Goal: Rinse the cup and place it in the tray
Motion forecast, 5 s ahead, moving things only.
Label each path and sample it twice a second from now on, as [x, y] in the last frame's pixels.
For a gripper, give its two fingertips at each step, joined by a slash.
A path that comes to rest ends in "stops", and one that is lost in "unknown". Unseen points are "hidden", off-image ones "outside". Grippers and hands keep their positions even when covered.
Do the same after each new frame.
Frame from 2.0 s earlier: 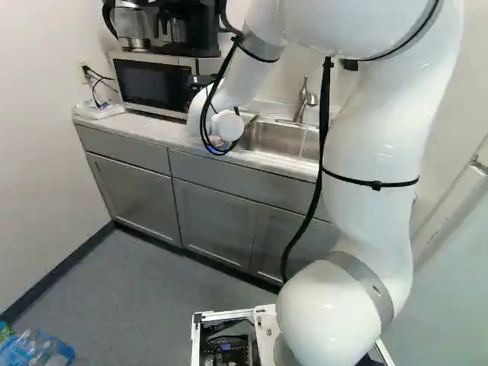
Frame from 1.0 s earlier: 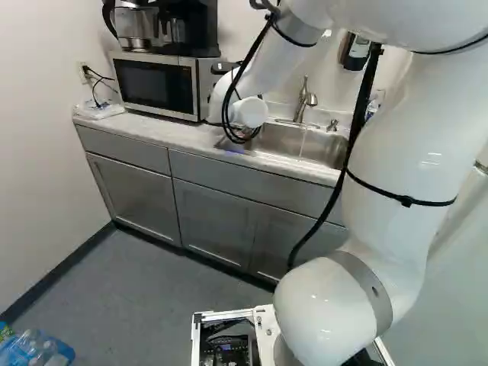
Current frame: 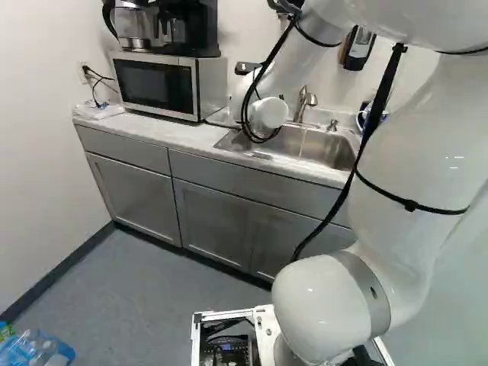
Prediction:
robot gripper: [246, 104]/[265, 108] [255, 105]/[273, 108] [264, 107]/[282, 110] [273, 114]/[291, 117] [280, 122]/[298, 125] [285, 127]/[303, 130] [289, 130]/[307, 133] [293, 132]/[311, 135] stops

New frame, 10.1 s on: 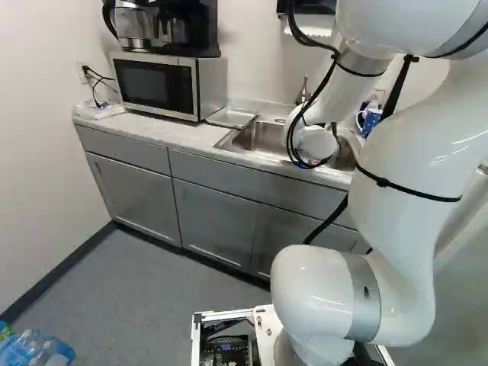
robot gripper: [294, 133]/[312, 136] [292, 133]/[310, 136] [286, 132]/[305, 135] [280, 128]/[299, 131] [276, 121]/[294, 124] [272, 113]/[290, 116] [268, 106]/[286, 109] [267, 100]/[285, 103] [267, 97]/[285, 103] [270, 94]/[283, 105] [273, 92]/[280, 107]

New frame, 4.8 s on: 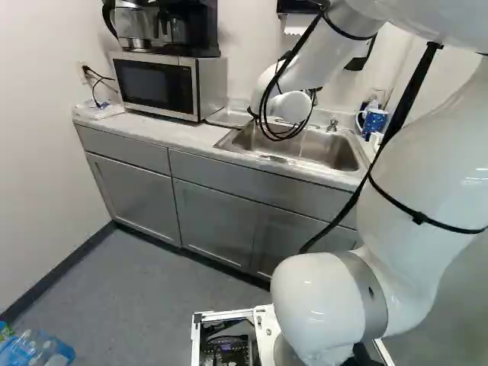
robot gripper: [271, 92]/[281, 107] [275, 92]/[279, 107] [278, 91]/[276, 108] [280, 91]/[274, 108] [282, 92]/[273, 107] [284, 94]/[271, 105] [285, 95]/[270, 104] [285, 95]/[270, 104] [285, 94]/[270, 105] [283, 92]/[272, 107] [281, 91]/[273, 108]

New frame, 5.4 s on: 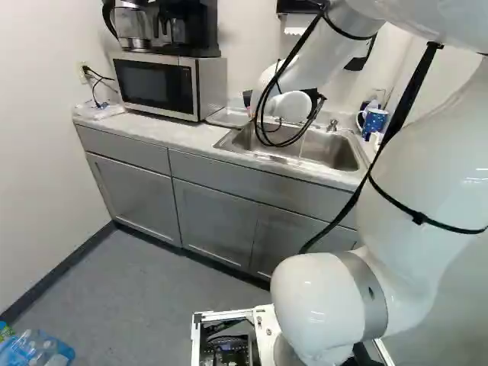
robot gripper: [280, 91]/[274, 108] [277, 91]/[278, 108] [274, 91]/[280, 108] [270, 93]/[282, 106] [268, 95]/[283, 104] [267, 97]/[284, 102] [266, 98]/[284, 101] [260, 97]/[278, 99] [249, 95]/[267, 97] [239, 93]/[258, 95] [233, 97]/[251, 100]

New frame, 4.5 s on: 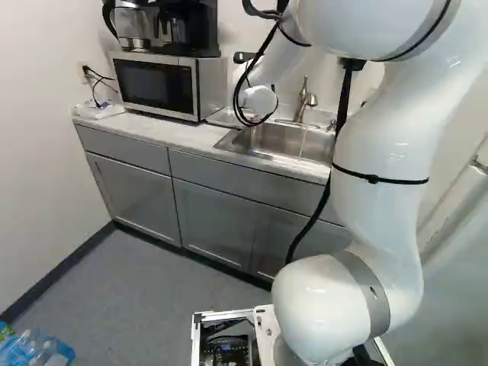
robot gripper: [239, 93]/[258, 95] [233, 97]/[251, 100] [228, 104]/[245, 106] [226, 109]/[242, 111] [226, 109]/[242, 111] [224, 109]/[243, 111] [222, 108]/[245, 112] [222, 108]/[246, 112] [222, 108]/[246, 112] [222, 106]/[246, 110] [222, 102]/[246, 106]

